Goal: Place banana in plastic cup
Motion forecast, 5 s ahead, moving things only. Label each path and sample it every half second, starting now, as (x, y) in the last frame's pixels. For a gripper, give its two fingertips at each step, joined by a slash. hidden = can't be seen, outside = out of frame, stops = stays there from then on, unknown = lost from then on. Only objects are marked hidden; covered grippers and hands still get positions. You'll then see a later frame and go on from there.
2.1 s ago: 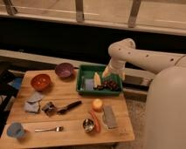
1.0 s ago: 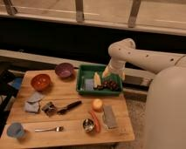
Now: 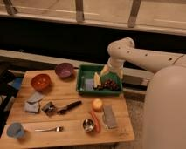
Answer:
peeled banana: (97, 80) (97, 80) (97, 80) (97, 80) (97, 80) (97, 80) (97, 80) (98, 81) (97, 81) (97, 76) (96, 71)
robot's right gripper: (104, 75)/(122, 77) (100, 73)/(117, 76) (94, 70)/(111, 72) (95, 71)/(111, 73) (90, 71)/(106, 73) (90, 72)/(106, 74) (92, 75)/(106, 79) (95, 77)/(105, 81) (100, 79)/(101, 79) (100, 73)/(101, 73) (100, 66)/(101, 66)

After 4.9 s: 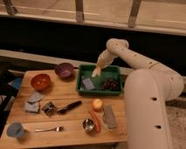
peeled banana: (97, 70) (94, 74) (93, 75) (92, 77) (86, 81) (71, 86) (56, 88) (49, 95) (43, 100) (36, 105) (29, 109)
robot's right gripper: (100, 67)/(101, 67) (96, 70)/(97, 70) (94, 72)/(95, 72) (94, 72)/(95, 72) (88, 76)/(89, 76) (71, 83)/(72, 83) (56, 85)/(57, 84) (53, 87)/(54, 87) (47, 94)/(48, 93) (35, 103)/(36, 102) (25, 108)/(26, 107)

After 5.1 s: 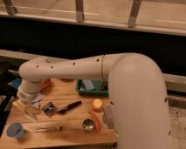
peeled banana: (28, 110) (28, 110) (19, 113) (13, 119) (11, 123) (12, 124) (14, 125) (15, 128) (17, 131) (17, 131) (19, 131)
robot's right gripper: (25, 108)/(26, 107) (25, 108)/(27, 107) (18, 112)/(19, 111) (10, 117)/(11, 116) (6, 122)/(7, 120) (7, 122)/(8, 120) (11, 124)/(12, 123) (12, 127)/(14, 125) (5, 136)/(18, 123) (5, 135)/(20, 121) (7, 132)/(22, 117)

